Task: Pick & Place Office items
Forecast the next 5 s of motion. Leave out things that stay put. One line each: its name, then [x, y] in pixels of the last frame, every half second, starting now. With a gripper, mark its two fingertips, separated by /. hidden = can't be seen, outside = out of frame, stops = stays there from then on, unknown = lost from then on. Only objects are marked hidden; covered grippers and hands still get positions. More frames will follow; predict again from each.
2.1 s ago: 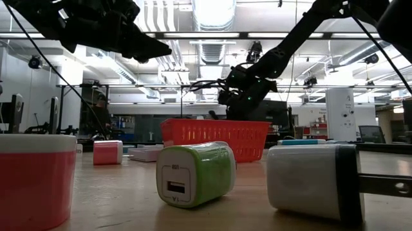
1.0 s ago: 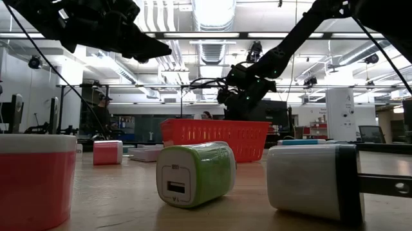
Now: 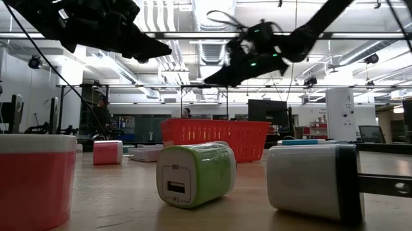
robot's left gripper: [172, 52]/[168, 49] [161, 51]/[158, 48] [143, 58]/[138, 54] [142, 62]/[138, 58] stops
robot's right gripper: [204, 79]/[204, 79] [232, 56]/[231, 56] [263, 81]/[263, 81] [279, 101]/[279, 101] [308, 128]/[308, 128] [330, 138]/[330, 139] [331, 138]/[328, 140] [368, 150]/[362, 155] [341, 144]/[352, 149] [327, 145]/[344, 148] [323, 157]/[341, 156]

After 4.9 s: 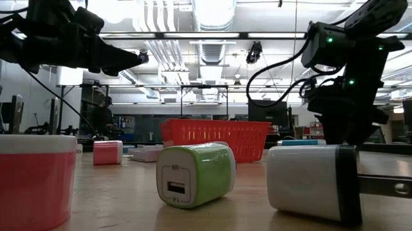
blue USB charger: hidden hidden hidden hidden [300, 137] [278, 119] [257, 94] [245, 71] [226, 58] [215, 50] [216, 50]
robot's left gripper: [142, 61]/[137, 58] [142, 62]/[137, 58] [141, 64]/[136, 61] [141, 64]/[136, 61] [141, 64]/[136, 61] [141, 64]/[136, 61] [141, 64]/[136, 61] [141, 55]/[135, 51] [159, 46]/[152, 39] [200, 51]/[194, 44] [214, 47]/[208, 39]
robot's right gripper: [328, 160]/[346, 158] [323, 155]/[337, 155] [332, 156]/[338, 156] [329, 155]/[333, 155] [306, 145]/[309, 145] [281, 127]/[283, 128] [255, 100]/[256, 102] [242, 76]/[242, 80] [213, 70]/[213, 73] [210, 58]/[210, 62] [209, 57]/[210, 60]

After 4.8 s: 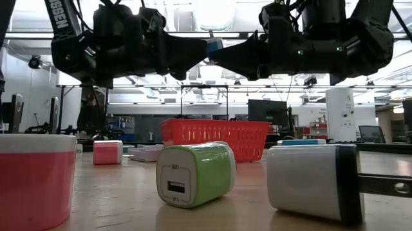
blue USB charger: [216, 50] [216, 49] [216, 50] [216, 50] [216, 53] [216, 57] [213, 61] [209, 64] [209, 65] [210, 79] [209, 96]
robot's left gripper: [211, 50]/[206, 43] [221, 47]/[215, 40] [222, 47]/[219, 43] [223, 46]/[220, 42] [223, 46]/[220, 42] [223, 53]/[220, 49] [216, 55]/[213, 51] [215, 59]/[211, 56] [215, 61]/[211, 57] [215, 68]/[211, 64] [224, 100]/[221, 97]
robot's right gripper: [209, 57]/[210, 60] [209, 57]/[210, 60] [210, 57]/[210, 60] [210, 57]/[210, 60] [209, 61]/[209, 67] [209, 78]/[211, 84] [216, 89]/[217, 93] [251, 70]/[248, 77] [292, 67]/[285, 75] [295, 71]/[289, 77] [295, 71]/[289, 77]

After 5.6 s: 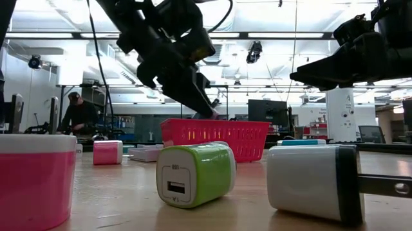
blue USB charger: [206, 117] [199, 124] hidden hidden hidden hidden hidden hidden hidden hidden hidden
robot's left gripper: [214, 116]/[210, 115] [208, 125]/[203, 125] [206, 142]/[200, 142] [207, 142]/[200, 142] [209, 141]/[200, 139] [221, 128]/[214, 127] [225, 84]/[220, 81] [200, 59]/[196, 54] [188, 52]/[186, 47] stops
robot's right gripper: [295, 72]/[289, 78] [295, 72]/[289, 78] [295, 72]/[289, 78] [295, 72]/[289, 77] [295, 72]/[289, 78] [295, 73]/[289, 79] [294, 84]/[290, 89] [275, 87]/[277, 91] [270, 95]/[272, 98] [270, 94]/[272, 97] [270, 98]/[274, 101]

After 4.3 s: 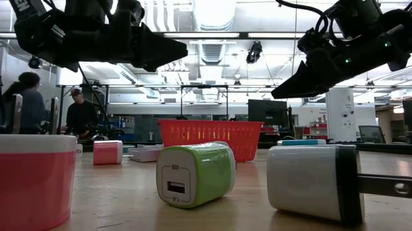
robot's right gripper: [271, 95]/[273, 98] [269, 92]/[272, 97] [273, 99]/[276, 102] [282, 110]/[290, 113] [292, 124]/[301, 131] [282, 135]/[293, 137] [281, 142]/[293, 142] [281, 144]/[293, 144] stops

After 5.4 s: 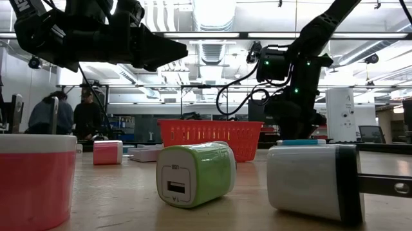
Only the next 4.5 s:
white USB charger with black trim: hidden [281, 147] [277, 145] [265, 135] [252, 124] [239, 112] [235, 90] [234, 78] [217, 87] [204, 107]
robot's left gripper: [188, 52]/[186, 48] [187, 55]/[185, 50] [187, 54]/[185, 50] [187, 55]/[185, 51] [187, 56]/[185, 52] [187, 57]/[185, 53] [187, 57]/[185, 54] [187, 57]/[185, 54] [187, 59]/[185, 55] [184, 63]/[182, 60]
robot's right gripper: [287, 153]/[293, 153] [285, 153]/[289, 152] [283, 152]/[287, 151] [258, 144]/[262, 144] [243, 136]/[246, 136] [238, 120]/[241, 121] [232, 99]/[232, 99] [231, 86]/[228, 88] [214, 96]/[212, 98] [205, 116]/[203, 118]

